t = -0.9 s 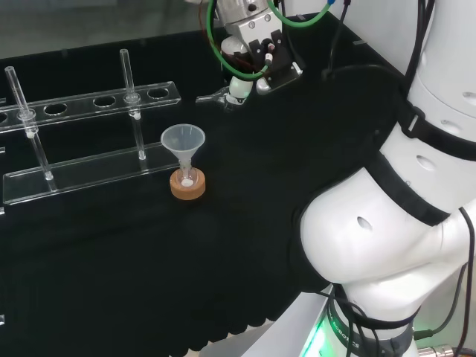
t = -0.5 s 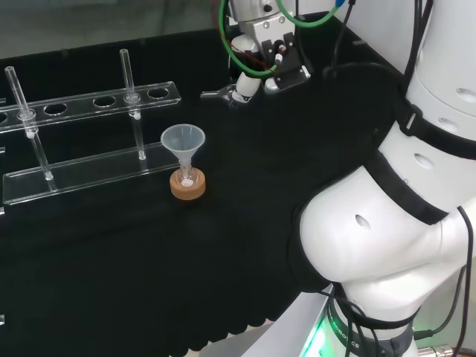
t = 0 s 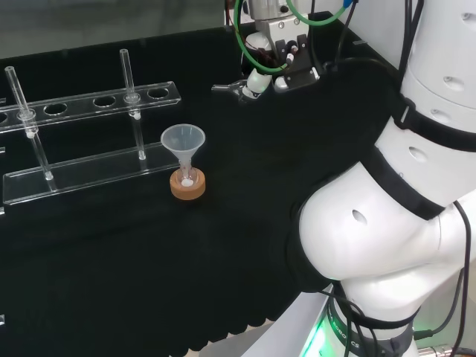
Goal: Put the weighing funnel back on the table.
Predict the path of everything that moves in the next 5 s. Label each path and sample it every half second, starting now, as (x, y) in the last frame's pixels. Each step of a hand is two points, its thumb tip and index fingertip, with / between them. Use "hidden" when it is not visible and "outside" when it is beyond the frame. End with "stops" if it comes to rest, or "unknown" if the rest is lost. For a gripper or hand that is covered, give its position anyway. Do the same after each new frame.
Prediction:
glass weighing funnel: (236, 89) (241, 94) (247, 104) (251, 115) (251, 123) (247, 127) (245, 130) (243, 132) stops
robot hand: (245, 101)/(245, 83) (248, 105)/(249, 87) (253, 114)/(255, 98) (257, 124)/(259, 108) (256, 131)/(259, 116) (252, 135)/(254, 120) (250, 138)/(252, 123) (248, 141)/(249, 125) (245, 139)/(247, 126) (244, 137)/(247, 124) (246, 129)/(249, 114)

